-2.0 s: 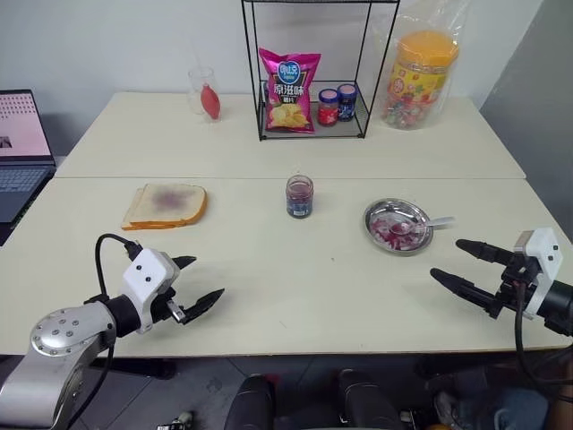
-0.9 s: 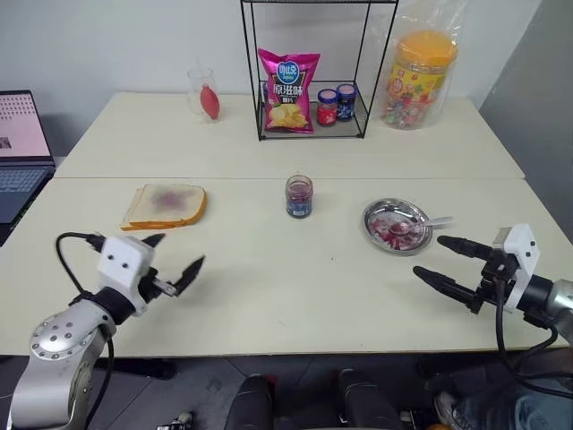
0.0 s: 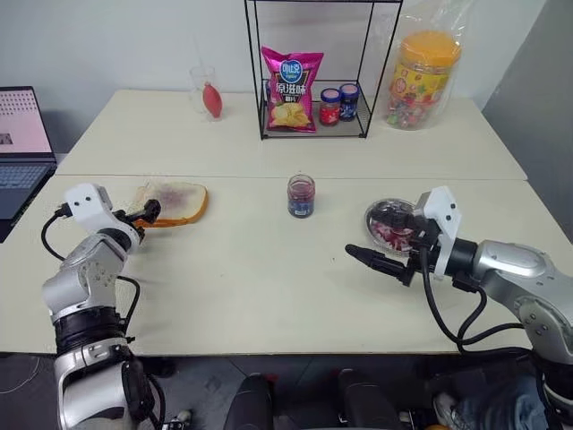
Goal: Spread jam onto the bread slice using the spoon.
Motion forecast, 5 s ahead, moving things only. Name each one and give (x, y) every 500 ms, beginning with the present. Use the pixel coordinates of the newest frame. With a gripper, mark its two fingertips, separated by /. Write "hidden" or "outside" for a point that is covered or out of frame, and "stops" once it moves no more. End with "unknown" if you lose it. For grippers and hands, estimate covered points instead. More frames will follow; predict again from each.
bread slice: (169, 203) (169, 203) (169, 203) (184, 200) (225, 217) (264, 271) (289, 279) (293, 270) stops
left gripper: (143, 222)/(157, 203) (150, 221)/(160, 204) (152, 218)/(153, 209) (163, 208)/(164, 202) (203, 212)/(207, 207) (250, 248)/(254, 248) (278, 248)/(284, 253) (281, 235)/(288, 245) (276, 224)/(284, 244) (260, 223)/(267, 256) (312, 221)/(319, 272)
right gripper: (345, 247)/(370, 213) (341, 248)/(365, 214) (341, 245)/(365, 212) (343, 246)/(367, 212) (350, 256)/(372, 219) (359, 281)/(376, 240) (363, 296)/(378, 251) (363, 297)/(380, 252) (375, 281)/(396, 240) (405, 237)/(441, 209) (461, 208)/(460, 193)

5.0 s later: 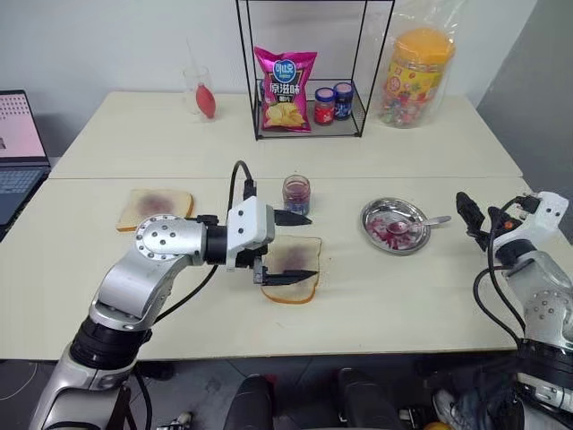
metal spoon: (419, 225) (419, 225) (417, 224) (415, 219) (423, 202) (329, 146) (307, 158) (298, 171) (294, 185) (301, 178) (303, 176)
left gripper: (312, 221)/(319, 272) (314, 224)/(320, 274) (314, 225)/(318, 274) (310, 224)/(315, 273) (270, 206)/(286, 248) (221, 196)/(248, 228) (220, 198)/(248, 229) (220, 198)/(248, 230) (218, 200)/(246, 230) (220, 196)/(248, 228) (223, 194)/(251, 226)
right gripper: (461, 208)/(460, 193) (435, 220)/(429, 202) (436, 217)/(433, 203) (439, 211)/(438, 200) (449, 189)/(447, 177) (346, 114)/(341, 102) (311, 134)/(305, 125) (295, 153)/(290, 145) (289, 169)/(285, 163) (305, 160)/(299, 151) (312, 160)/(306, 150)

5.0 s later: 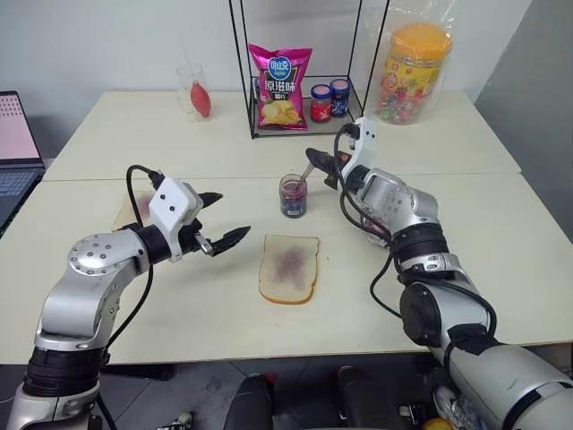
metal spoon: (303, 176) (304, 173) (305, 171) (305, 168) (306, 168) (310, 166) (311, 161) (309, 152) (292, 177) (289, 228) (297, 239)
left gripper: (223, 194)/(251, 226) (225, 196)/(253, 228) (227, 195)/(254, 227) (227, 193)/(255, 225) (228, 188)/(256, 219) (226, 189)/(253, 217) (227, 189)/(256, 216) (226, 194)/(254, 222) (221, 228)/(246, 260) (219, 255)/(241, 292) (215, 269)/(233, 309)
right gripper: (312, 160)/(306, 150) (316, 156)/(311, 145) (319, 153)/(315, 142) (323, 150)/(320, 140) (327, 150)/(323, 140) (333, 149)/(329, 139) (336, 144)/(333, 134) (335, 132)/(331, 120) (315, 150)/(309, 137) (301, 200)/(295, 191) (299, 215)/(292, 206)

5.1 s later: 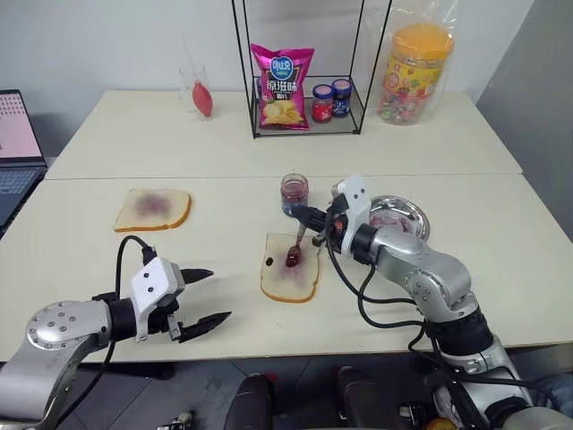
metal spoon: (298, 241) (305, 228) (285, 237) (278, 243) (292, 243) (302, 245) (304, 251) (305, 256) (305, 256) (305, 257) (300, 249)
left gripper: (214, 272)/(232, 312) (219, 265)/(236, 304) (220, 262)/(238, 300) (220, 261)/(238, 299) (225, 258)/(242, 296) (230, 256)/(248, 295) (235, 257)/(251, 296) (239, 257)/(255, 297) (238, 262)/(254, 302) (237, 267)/(253, 307) (235, 271)/(250, 312)
right gripper: (298, 218)/(292, 210) (304, 208)/(298, 199) (295, 211)/(289, 201) (288, 217)/(283, 207) (305, 220)/(299, 210) (317, 224)/(312, 214) (319, 230)/(313, 220) (322, 236)/(316, 227) (323, 239)/(317, 230) (324, 241)/(318, 232) (323, 232)/(317, 223)

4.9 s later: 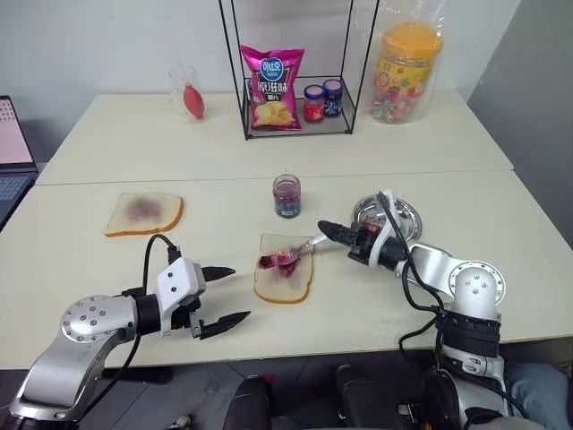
metal spoon: (300, 250) (303, 245) (282, 254) (288, 248) (316, 228) (373, 207) (408, 220) stops
left gripper: (235, 271)/(251, 312) (232, 272)/(246, 313) (233, 268)/(248, 308) (234, 267)/(249, 307) (230, 260)/(247, 298) (269, 241)/(283, 286) (315, 244)/(322, 293) (324, 240)/(331, 287) (321, 221)/(335, 265) (289, 196)/(310, 235) (230, 186)/(261, 219)
right gripper: (323, 232)/(318, 223) (322, 232)/(316, 223) (303, 236)/(296, 228) (309, 233)/(303, 224) (339, 215)/(334, 205) (401, 198)/(395, 186) (431, 213)/(427, 202) (429, 212)/(422, 198) (437, 200)/(435, 184) (441, 189)/(464, 179) (439, 189)/(472, 176)

